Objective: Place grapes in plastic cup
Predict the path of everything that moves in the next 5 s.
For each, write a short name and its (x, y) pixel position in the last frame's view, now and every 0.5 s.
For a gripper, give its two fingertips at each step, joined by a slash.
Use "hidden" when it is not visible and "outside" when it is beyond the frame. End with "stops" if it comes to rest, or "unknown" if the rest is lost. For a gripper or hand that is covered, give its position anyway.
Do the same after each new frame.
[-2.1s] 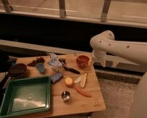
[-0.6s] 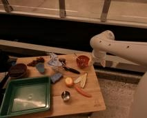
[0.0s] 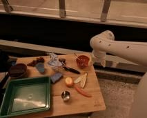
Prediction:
robot's right gripper: (91, 65)/(106, 65) (85, 59)/(99, 58) (70, 50)/(84, 48) (65, 46)/(79, 43) (62, 47)/(76, 44) (49, 48)/(62, 45) (36, 50)/(49, 47) (34, 52)/(47, 48) (32, 55)/(44, 51) (33, 58)/(45, 56) (30, 59)/(41, 57)

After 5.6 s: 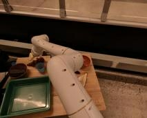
bunch of dark red grapes: (36, 62) (36, 62) (36, 62) (35, 62) (35, 63) (35, 62) (36, 58) (37, 55) (39, 55) (38, 59) (38, 64)
robot's right gripper: (31, 59)/(41, 55) (35, 60)/(46, 57) (34, 60)/(44, 57) (36, 61)/(39, 60) (37, 61)/(38, 61) (37, 60)/(38, 60) (37, 55)/(37, 55) (39, 51)/(39, 51) (41, 51)/(42, 50) (39, 56)/(39, 56) (40, 59)/(40, 59)

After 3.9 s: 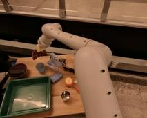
bunch of dark red grapes: (39, 54) (38, 59) (38, 63) (38, 62) (39, 59) (40, 59) (41, 61) (41, 62) (39, 63) (39, 64) (40, 63)
robot's right gripper: (41, 50)/(41, 50) (39, 55)/(40, 55) (39, 59)/(40, 59) (41, 58)/(42, 58) (42, 55)/(42, 55) (42, 55)/(43, 54) (43, 58)/(44, 57) (43, 59)/(44, 58) (40, 59)/(41, 59) (39, 62)/(43, 60) (36, 62)/(47, 57)

